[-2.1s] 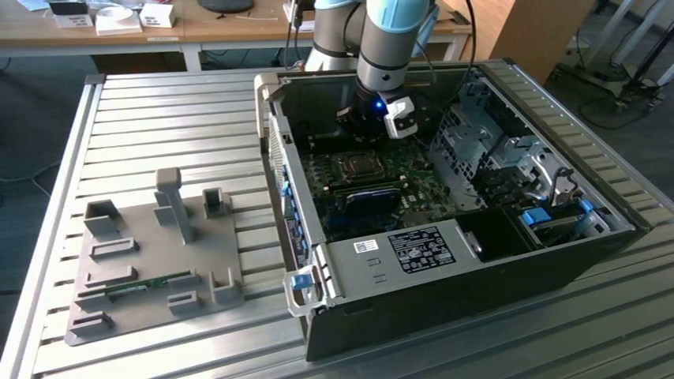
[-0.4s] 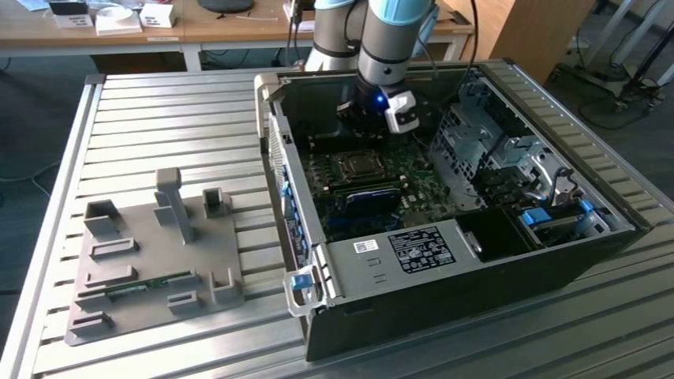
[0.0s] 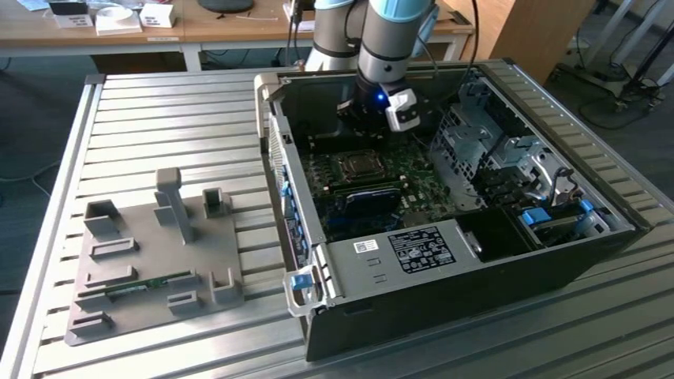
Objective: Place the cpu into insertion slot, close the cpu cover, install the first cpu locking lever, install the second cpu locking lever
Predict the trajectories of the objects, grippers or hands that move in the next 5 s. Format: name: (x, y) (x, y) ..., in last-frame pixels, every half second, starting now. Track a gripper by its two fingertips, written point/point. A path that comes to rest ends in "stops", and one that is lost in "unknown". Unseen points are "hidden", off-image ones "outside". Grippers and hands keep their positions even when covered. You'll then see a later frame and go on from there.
gripper: (366, 140)/(366, 140) (367, 142)/(367, 142) (368, 143)/(367, 143) (368, 145)/(368, 145) (369, 148)/(369, 148) (369, 148)/(369, 148) (369, 149)/(369, 149) (369, 151)/(369, 151) stops

